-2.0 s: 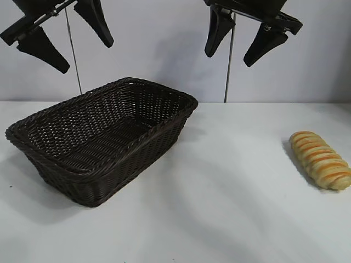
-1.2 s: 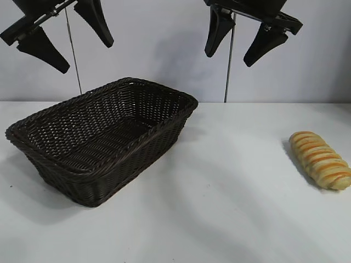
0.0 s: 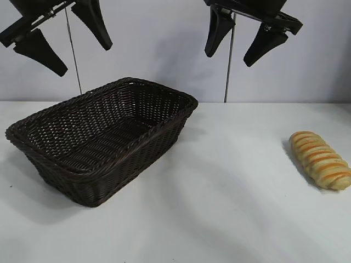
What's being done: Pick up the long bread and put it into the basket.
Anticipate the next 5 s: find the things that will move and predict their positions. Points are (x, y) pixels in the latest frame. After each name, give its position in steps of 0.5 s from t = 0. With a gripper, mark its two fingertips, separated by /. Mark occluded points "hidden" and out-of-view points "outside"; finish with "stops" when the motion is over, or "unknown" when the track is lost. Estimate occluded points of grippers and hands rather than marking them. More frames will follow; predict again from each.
dark wicker basket: (102, 140) (102, 140) (102, 140) (102, 140) (102, 140) (102, 140) (102, 140) (105, 140) (118, 128) (129, 105) (121, 104)
left gripper: (63, 75)/(109, 49) (32, 85)/(82, 59) (0, 96)/(55, 70) (0, 128)/(53, 96) (7, 152)/(56, 116) (16, 175)/(61, 133) (28, 185)/(61, 150) (46, 171)/(50, 161) (54, 154)/(58, 144) (55, 125)/(61, 116) (36, 118)/(46, 112)

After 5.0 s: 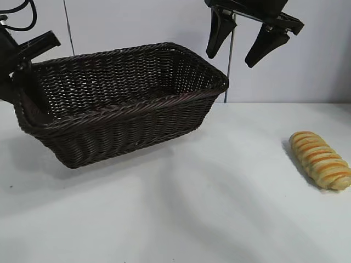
dark wicker basket: (121, 104) (134, 103) (141, 115) (142, 130) (143, 141) (143, 144) stops
left gripper: (36, 118)/(46, 112) (59, 111)/(67, 105) (73, 115)/(81, 112) (76, 126)/(84, 123) (75, 131)/(88, 126) (67, 125)/(96, 117) (60, 113)/(101, 100) (53, 68)/(95, 48) (59, 62)/(101, 37) (64, 80)/(105, 52) (65, 88)/(106, 60)

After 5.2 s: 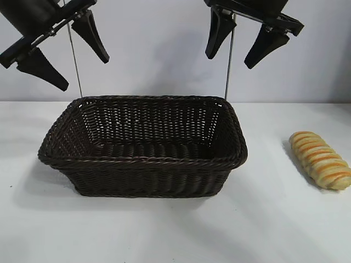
long striped bread: (320, 161) (320, 161) (320, 161) (320, 161) (320, 161) (320, 161) (321, 161) (321, 161) (322, 153) (322, 121) (323, 90)
right gripper: (210, 59)/(248, 68) (239, 70)/(280, 70) (264, 72)/(306, 72) (287, 80)/(330, 79) (295, 106)/(339, 104) (303, 127)/(347, 123) (305, 141)/(346, 137) (306, 155)/(344, 151) (308, 158)/(343, 153) (311, 126)/(341, 121) (313, 94)/(340, 89)

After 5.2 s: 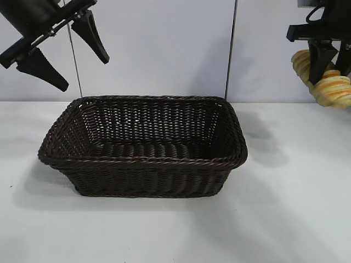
long striped bread: (324, 79) (280, 84) (237, 88) (201, 97) (182, 115) (175, 135) (180, 144) (182, 146) stops
right gripper: (314, 84)/(340, 79) (271, 90)/(297, 83) (229, 96)/(253, 87) (193, 105)/(217, 96) (175, 124)/(197, 114) (164, 141)/(191, 132) (156, 131)/(195, 123) (145, 93)/(187, 89) (155, 67)/(198, 69) (175, 50)/(216, 58) (194, 33)/(234, 47)

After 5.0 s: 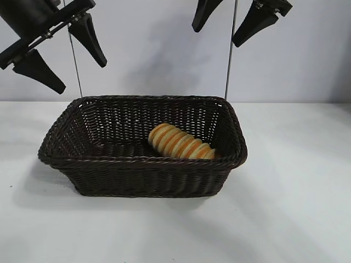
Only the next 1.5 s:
right gripper: (196, 31)/(236, 46) (196, 36)/(236, 50) (197, 40)/(237, 54) (197, 43)/(237, 56)

